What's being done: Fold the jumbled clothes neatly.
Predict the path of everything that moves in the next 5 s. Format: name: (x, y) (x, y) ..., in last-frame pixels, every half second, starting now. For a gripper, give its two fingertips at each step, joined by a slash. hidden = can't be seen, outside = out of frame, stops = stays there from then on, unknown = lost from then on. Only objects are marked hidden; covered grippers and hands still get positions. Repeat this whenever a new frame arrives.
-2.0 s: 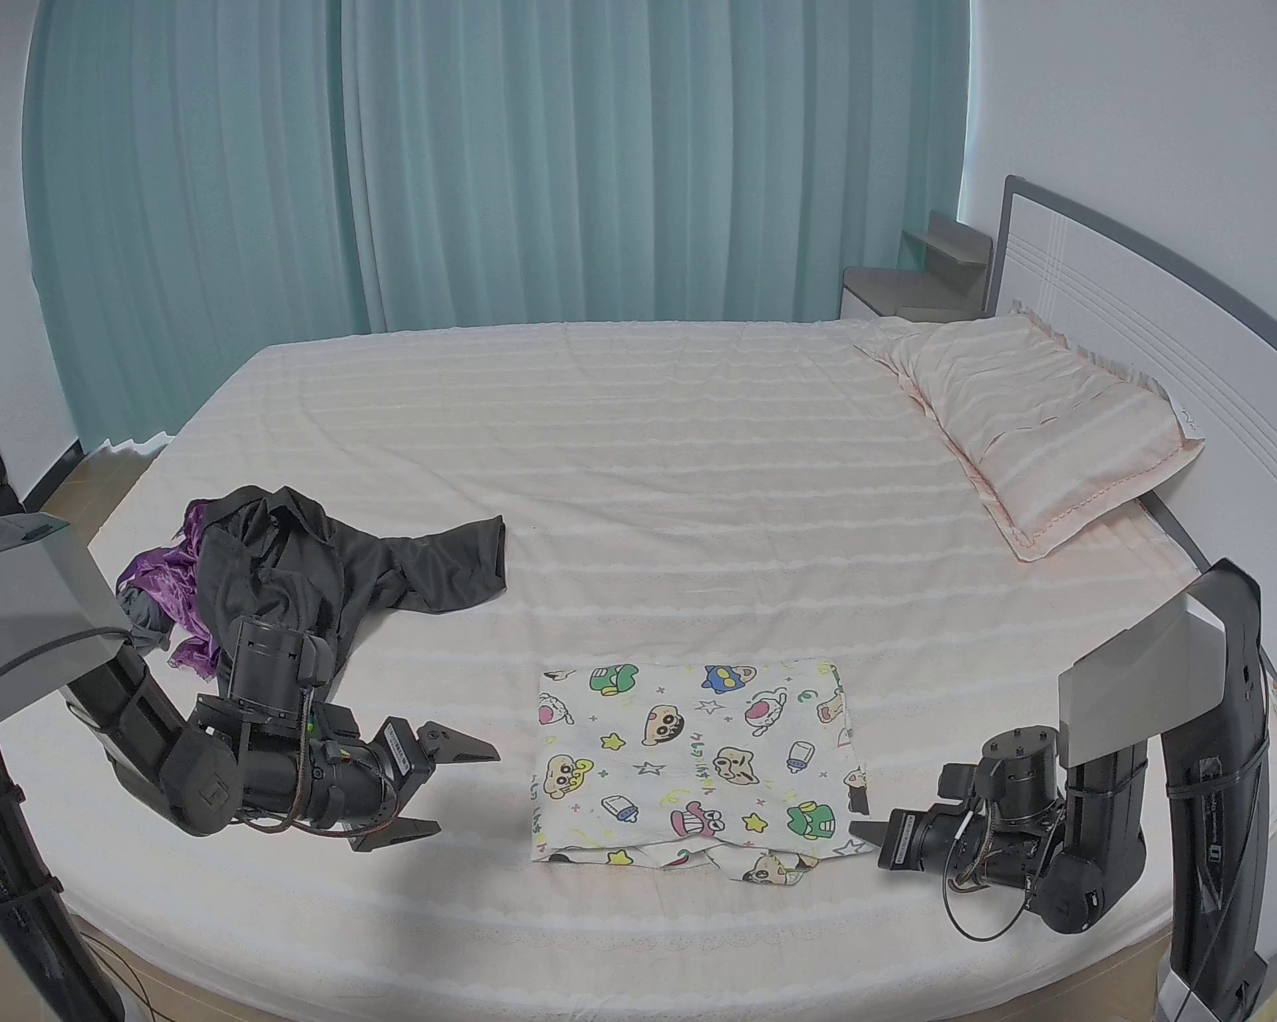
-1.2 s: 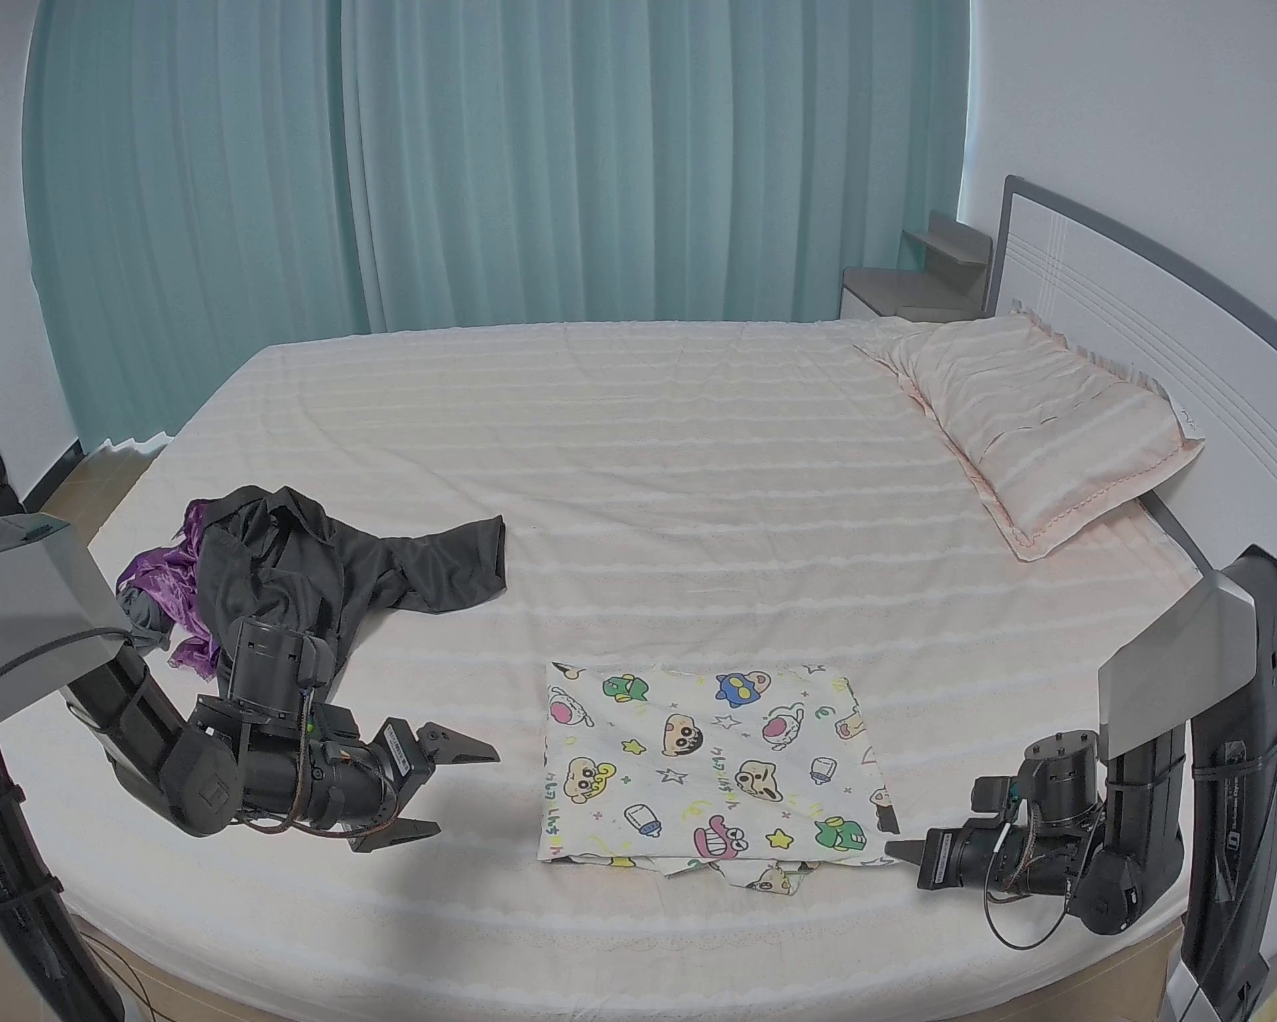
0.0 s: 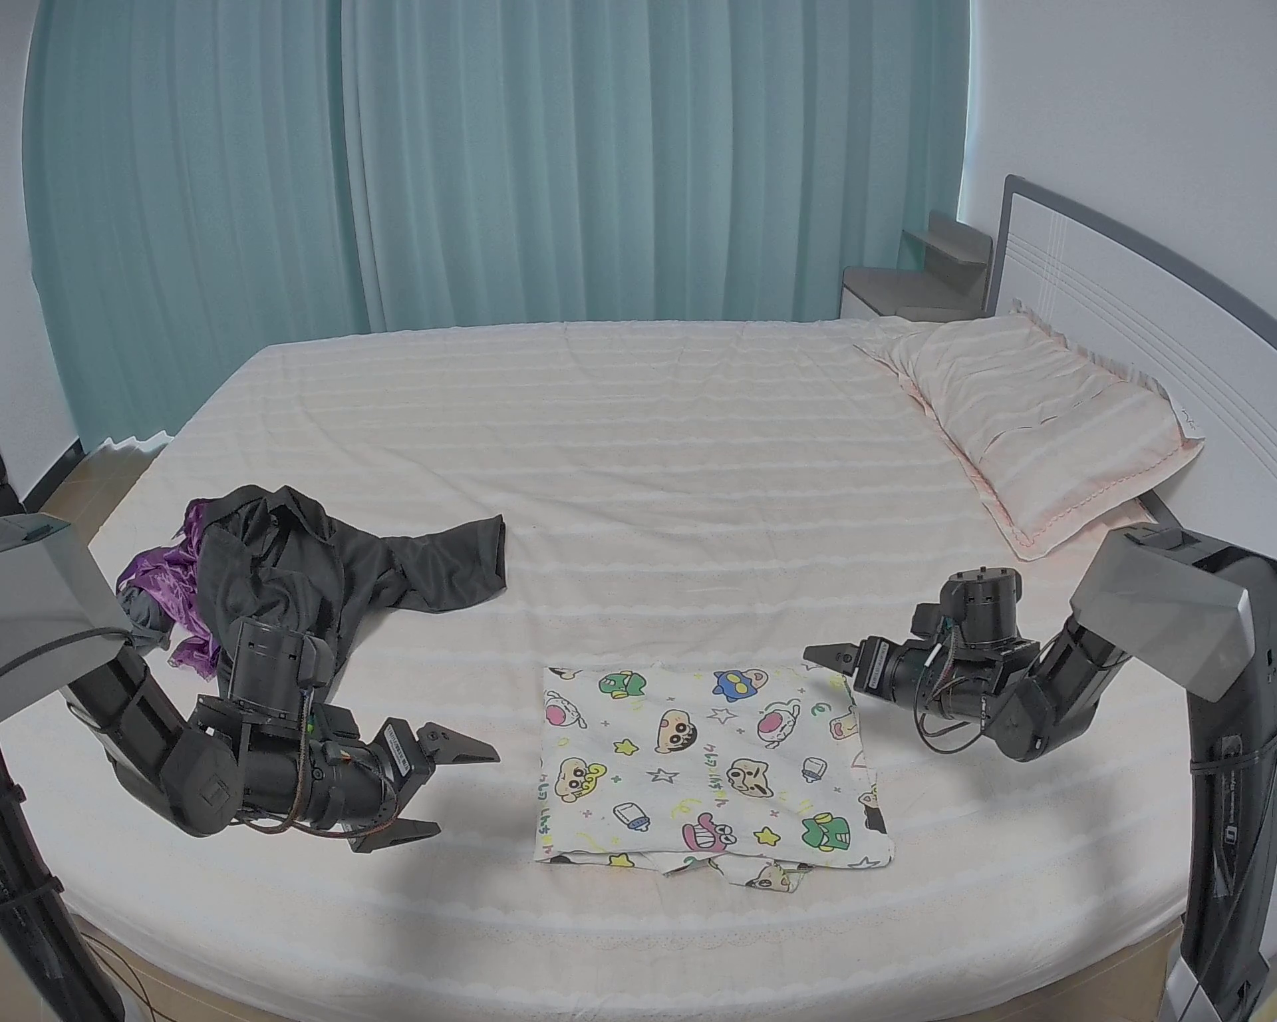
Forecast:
white cartoon-print garment: (710, 770) (713, 767) (715, 764) (716, 763) (716, 764) (716, 764) (715, 785) (698, 795) (678, 802) stops
robot's left gripper: (439, 826)/(495, 757) (439, 825)/(495, 756) (439, 825)/(495, 756) (439, 824)/(495, 756) (439, 824)/(495, 756) (437, 823)/(493, 753) (433, 825)/(493, 758) (456, 834)/(521, 770) (454, 830)/(528, 778) (466, 818)/(543, 777) (488, 808)/(566, 768)
robot's right gripper: (808, 653)/(867, 676) (787, 665)/(841, 685) (835, 662)/(837, 663) (847, 659)/(850, 660) (849, 661)/(909, 690) (860, 695)/(923, 730) (852, 713)/(916, 746) (830, 743)/(895, 765) (806, 760)/(871, 777) (772, 791)/(841, 798) (750, 793)/(820, 797)

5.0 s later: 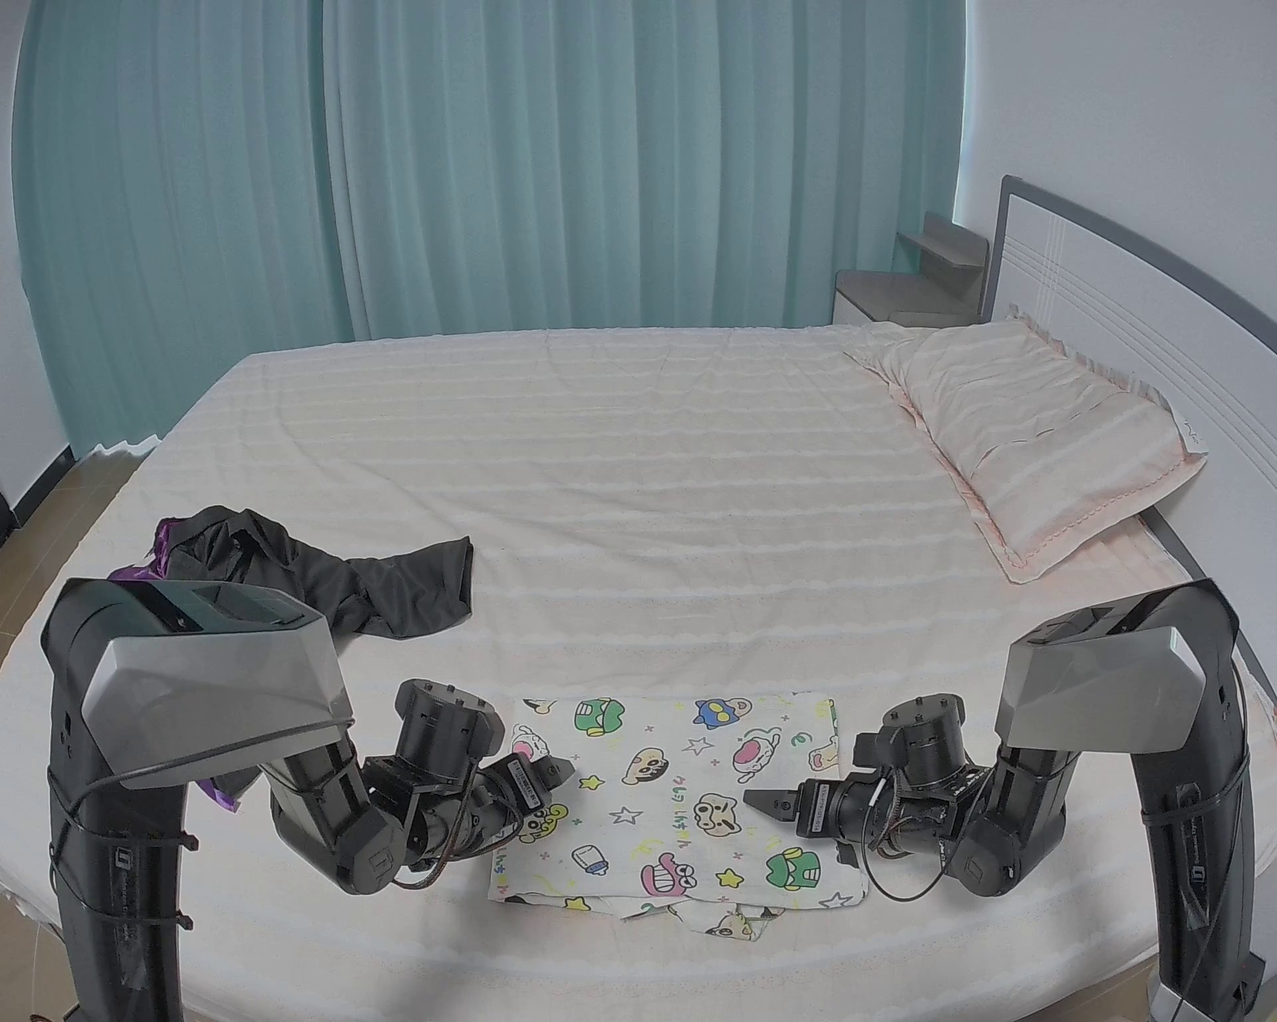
white cartoon-print garment: (676, 806) (676, 807) (671, 808) (668, 804) (665, 798) (671, 801) (672, 806) (672, 808) (679, 817) (684, 831) (686, 832)
robot's left gripper: (488, 808)/(566, 768) (531, 798)/(550, 790) (538, 803)/(545, 800) (538, 808)/(545, 805) (535, 797)/(541, 794) (528, 799)/(535, 796) (527, 798)/(534, 794) (526, 802)/(533, 798) (530, 814)/(537, 810) (497, 840)/(574, 800) (507, 815)/(565, 754)
robot's right gripper: (750, 793)/(820, 797) (759, 797)/(789, 798) (773, 798)/(777, 798) (772, 794)/(775, 794) (772, 792)/(775, 792) (772, 793)/(775, 793) (772, 793)/(776, 793) (774, 790)/(778, 790) (787, 794)/(790, 795) (778, 783)/(847, 791) (817, 847)/(889, 850)

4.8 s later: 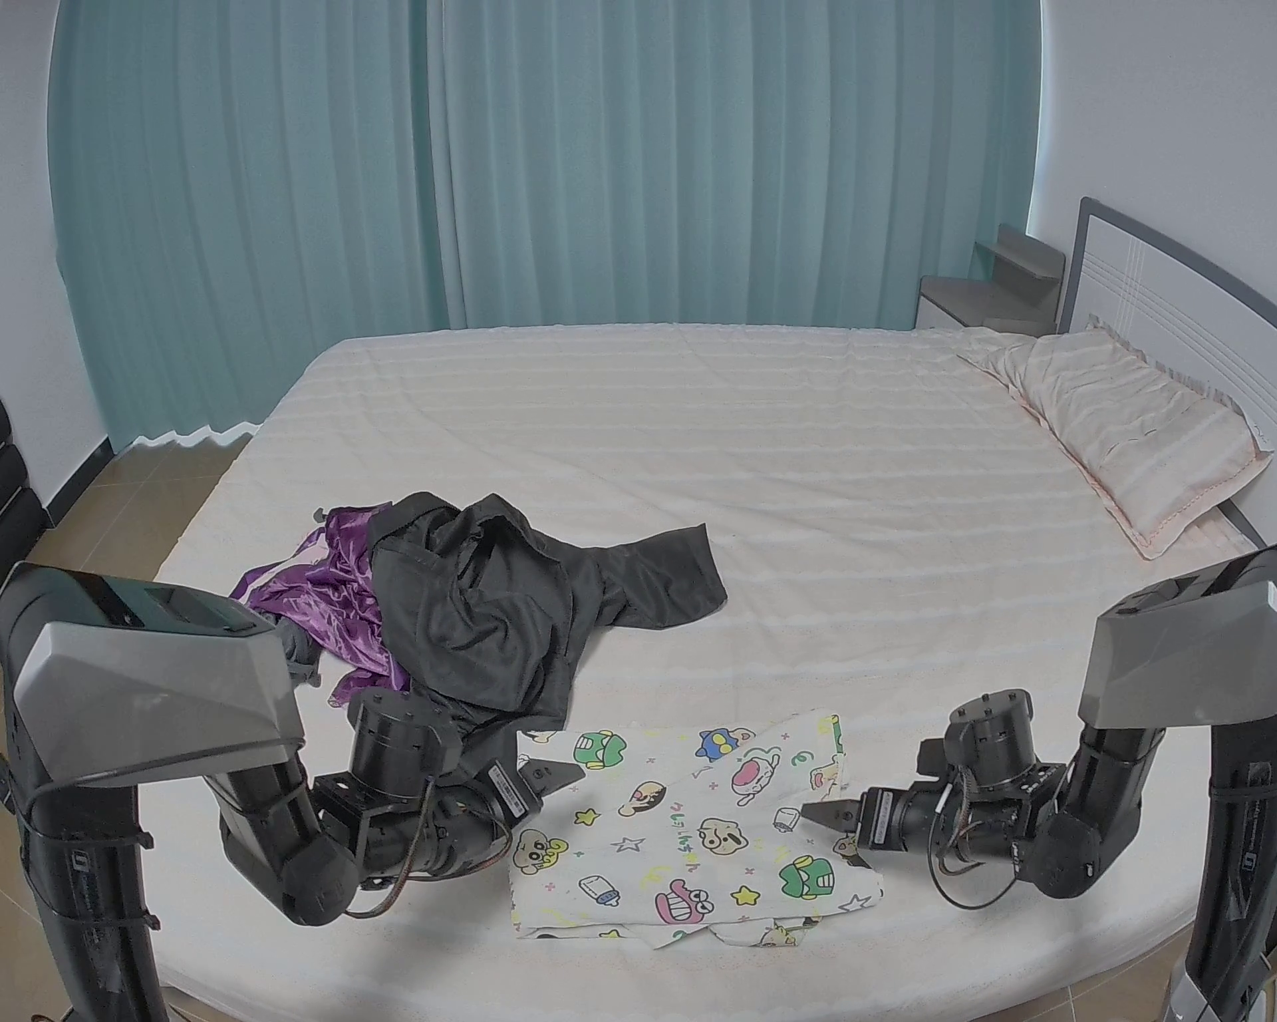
robot's left gripper: (515, 829)/(580, 774) (501, 809)/(557, 746) (502, 807)/(557, 744) (502, 806)/(557, 743) (489, 798)/(542, 733) (479, 789)/(529, 724) (479, 789)/(530, 724) (478, 789)/(529, 723) (416, 721)/(459, 651) (212, 625)/(261, 558) (56, 709)/(115, 687)
robot's right gripper: (806, 806)/(877, 814) (829, 874)/(861, 872) (871, 897)/(874, 897) (845, 869)/(918, 864) (804, 733)/(873, 744) (810, 718)/(842, 725) (844, 713)/(848, 714) (861, 689)/(864, 690) (967, 656)/(970, 657) (1115, 662)/(1117, 663) (1191, 791)/(1193, 790)

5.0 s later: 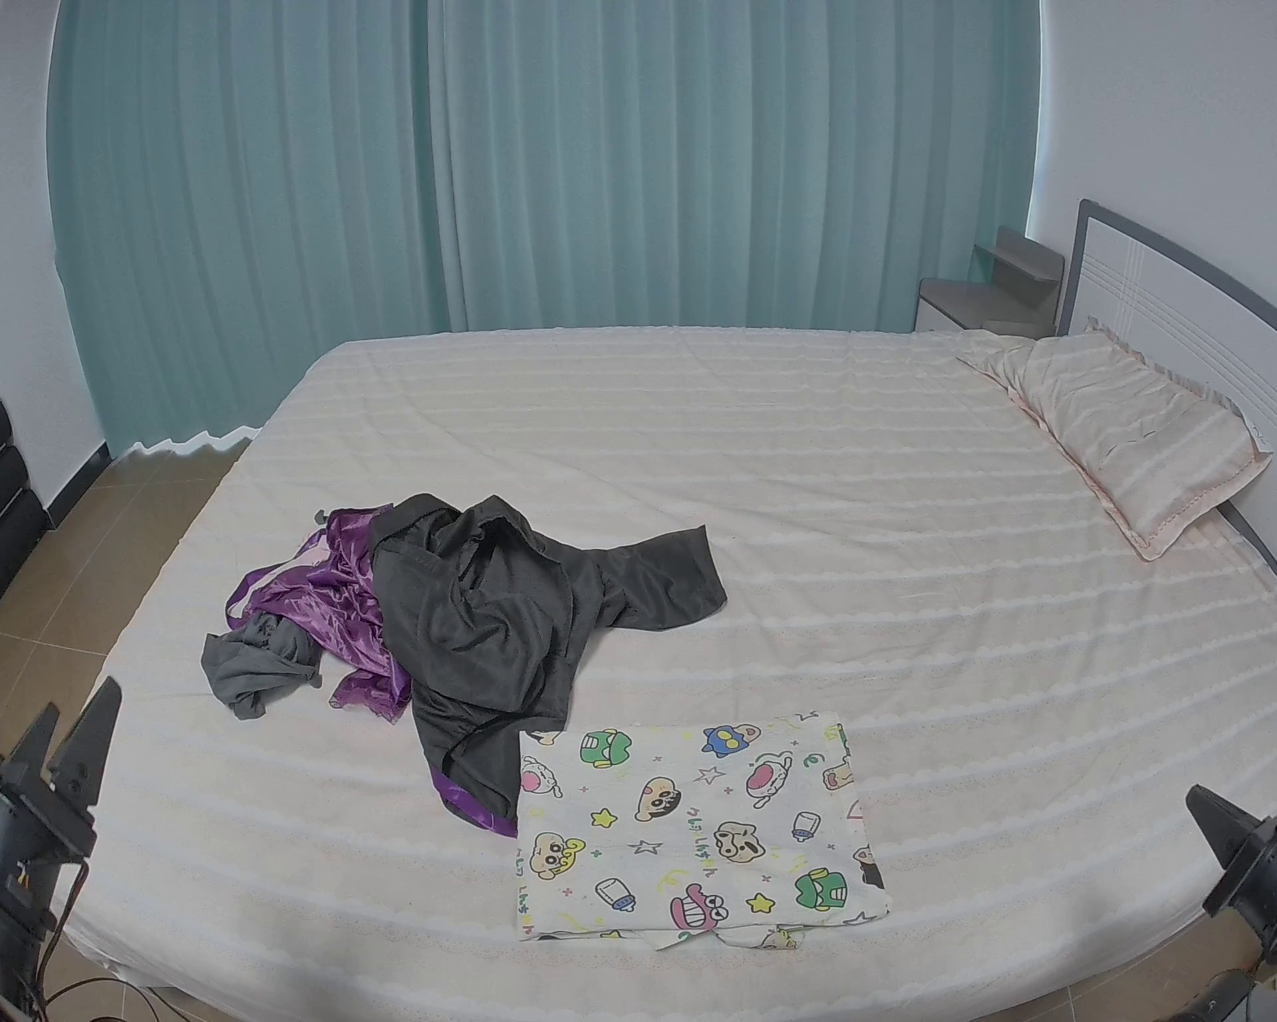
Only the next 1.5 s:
robot's left gripper: (56, 709)/(115, 687) outside/(53, 816) (35, 833)/(121, 875) (29, 835)/(112, 868)
robot's right gripper: (1191, 791)/(1193, 790) (1243, 823)/(1247, 820) (1230, 843)/(1233, 840) (1235, 838)/(1238, 835)

